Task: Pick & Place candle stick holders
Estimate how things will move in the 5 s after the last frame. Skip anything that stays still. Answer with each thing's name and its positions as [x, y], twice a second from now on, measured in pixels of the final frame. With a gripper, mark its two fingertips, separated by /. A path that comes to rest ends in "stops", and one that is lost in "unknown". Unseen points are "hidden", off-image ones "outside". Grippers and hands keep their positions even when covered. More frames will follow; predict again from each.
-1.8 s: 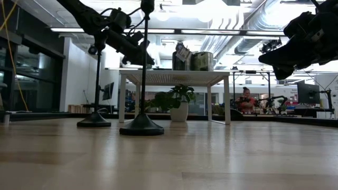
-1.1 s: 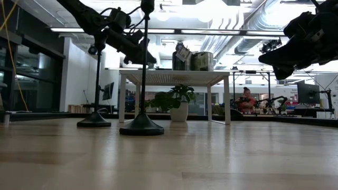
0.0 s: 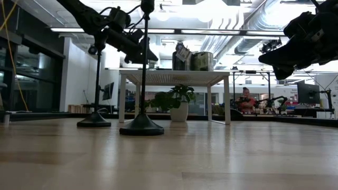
robot's left gripper: [150, 62]/[156, 59] [150, 60]/[156, 57] [151, 58]/[157, 55] [153, 49]/[158, 46] [146, 36]/[151, 32] [119, 22]/[123, 16] [90, 26]/[93, 16] [69, 29]/[73, 18] [40, 39]/[43, 26] [46, 42]/[47, 23] [28, 58]/[29, 43]

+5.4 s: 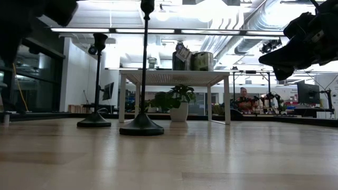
robot's left gripper: [10, 58]/[14, 45] outside outside outside outside outside outside outside outside outside outside

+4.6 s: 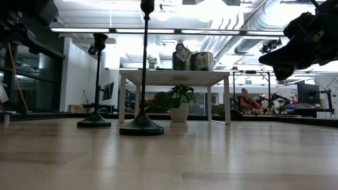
glass candle jar with orange label: hidden hidden hidden hidden hidden hidden [0, 98] [2, 98] [3, 75] [19, 64] [51, 64]
robot's left gripper: outside outside outside outside outside outside [6, 68]/[6, 68] [13, 66]/[13, 66] [14, 46]/[14, 46] [32, 37]/[32, 37] [55, 44]/[55, 44]

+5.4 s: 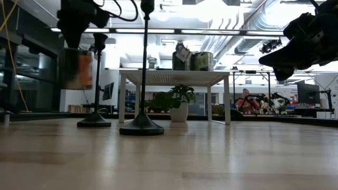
glass candle jar with orange label: [75, 69] [96, 65] [113, 62] [130, 60] [147, 58] [149, 58] [151, 59] stops
robot's left gripper: [74, 52]/[74, 52] [91, 49]/[91, 49] [113, 36]/[113, 36] [136, 39]/[136, 39] [146, 47]/[146, 47] [150, 49]/[150, 49] [157, 52]/[157, 52] [155, 53]/[155, 53] [160, 50]/[157, 52] [157, 28]/[156, 28] [141, 6]/[141, 5]

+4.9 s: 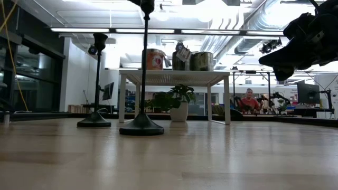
black candlestick holder: [97, 81] [97, 81] [97, 81] [97, 81] [97, 81] [97, 81] [97, 81] [97, 81] [98, 81] [100, 79] [105, 74]
robot's left gripper: [144, 9]/[144, 8] [125, 13]/[125, 13] [109, 27]/[110, 26] [109, 28]/[109, 27] [96, 49]/[93, 42] [87, 66]/[81, 56] [98, 70]/[92, 65] [104, 71]/[100, 68] [102, 70]/[102, 70] [106, 67]/[106, 67] [107, 67]/[107, 67]

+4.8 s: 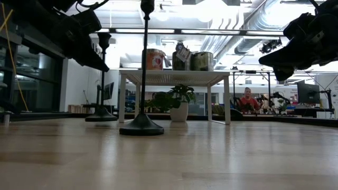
black candlestick holder: [102, 78] [108, 69] [121, 39] [139, 23] [139, 30] [139, 37] [139, 42] stops
robot's left gripper: [106, 67]/[106, 67] [111, 58]/[111, 58] [123, 32]/[123, 31] [141, 16]/[141, 16] [137, 29]/[138, 29] [138, 35]/[139, 35] [142, 38]/[142, 38] [142, 39]/[142, 39] [143, 37]/[146, 35] [141, 36]/[145, 33] [131, 33]/[134, 31]

